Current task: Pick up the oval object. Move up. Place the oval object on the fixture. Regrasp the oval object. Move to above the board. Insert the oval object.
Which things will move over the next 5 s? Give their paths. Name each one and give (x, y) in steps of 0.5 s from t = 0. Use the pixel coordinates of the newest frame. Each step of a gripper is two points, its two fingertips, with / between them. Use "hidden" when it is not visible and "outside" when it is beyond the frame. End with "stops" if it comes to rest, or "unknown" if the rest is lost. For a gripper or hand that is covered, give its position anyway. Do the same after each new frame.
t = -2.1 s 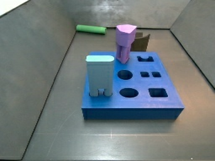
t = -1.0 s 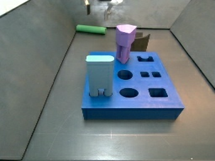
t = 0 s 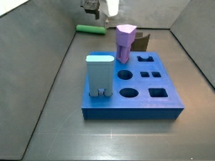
gripper: (107, 28)/(99, 21) (106, 29)/(101, 21) (103, 33)/(102, 25) (101, 37)/(105, 28) (102, 37)/(105, 28) (102, 36)/(105, 28) (102, 37)/(105, 29) (101, 35)/(102, 31) stops

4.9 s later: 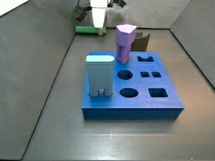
green oval peg: (91, 30) (90, 23) (90, 16) (90, 7) (90, 0) (93, 0) (103, 3) (117, 6) (133, 3) (136, 0) (136, 0)
gripper: (102, 35)/(102, 31) (102, 28)/(102, 25) (102, 20)/(103, 17) (102, 11)/(103, 8) outside outside (123, 3)/(116, 1) (135, 5)/(125, 3) (142, 4)/(131, 4) (140, 1)/(130, 2) (139, 2)/(130, 2)

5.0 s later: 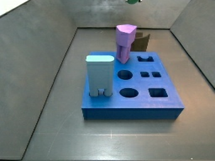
green oval peg: (136, 0) (137, 8) (136, 23) (134, 35) stops
gripper: (139, 2)/(130, 2) (137, 19)/(128, 18) (137, 34)/(128, 34) (141, 41)/(123, 40) (144, 28)/(125, 28) (146, 17)/(125, 16) (136, 17)/(116, 16) (126, 18)/(105, 17) (117, 29)/(97, 25) (114, 38)/(96, 30) (113, 39)/(100, 26)

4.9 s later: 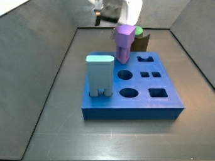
blue board with holes: (130, 82) (130, 86) (131, 91) (131, 91) (131, 91) (131, 91) (137, 90) (141, 88) (144, 87) (145, 86) (147, 85)
purple three-prong peg: (124, 43) (125, 45) (125, 48) (125, 48) (125, 48) (126, 48) (135, 47) (143, 46) (148, 45) (151, 45) (153, 44)
light blue two-prong peg: (100, 76) (100, 80) (100, 84) (100, 85) (100, 85) (100, 85) (105, 81) (110, 77) (114, 74) (115, 72) (117, 69)
gripper: (113, 39)/(99, 27) (112, 39)/(103, 23) (109, 39)/(106, 19) (105, 39)/(107, 17) (105, 39)/(107, 17) (106, 39)/(107, 16) (115, 39)/(116, 17) (122, 39)/(122, 17) (126, 39)/(127, 17) (130, 39)/(131, 17) (132, 39)/(133, 17)

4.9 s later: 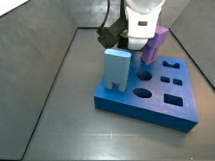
green oval peg: hidden hidden (132, 25) (129, 10) (128, 0) hidden hidden (91, 0) (92, 1) (94, 2) (97, 3)
gripper: (132, 39)/(133, 17) (134, 35)/(135, 22) (133, 25)/(134, 15) (132, 9)/outside outside outside outside outside outside outside outside

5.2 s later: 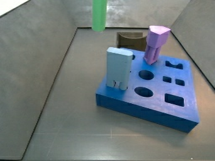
green oval peg: (100, 2) (113, 8) (128, 11) (145, 12) (156, 16) (159, 24) (160, 34) (162, 44) (163, 54) (156, 63) (152, 64)
gripper: outside outside outside outside outside outside (171, 19)/(158, 13) (170, 35)/(162, 27) (167, 43)/(163, 34) (161, 51)/(158, 42) (153, 54)/(152, 45)

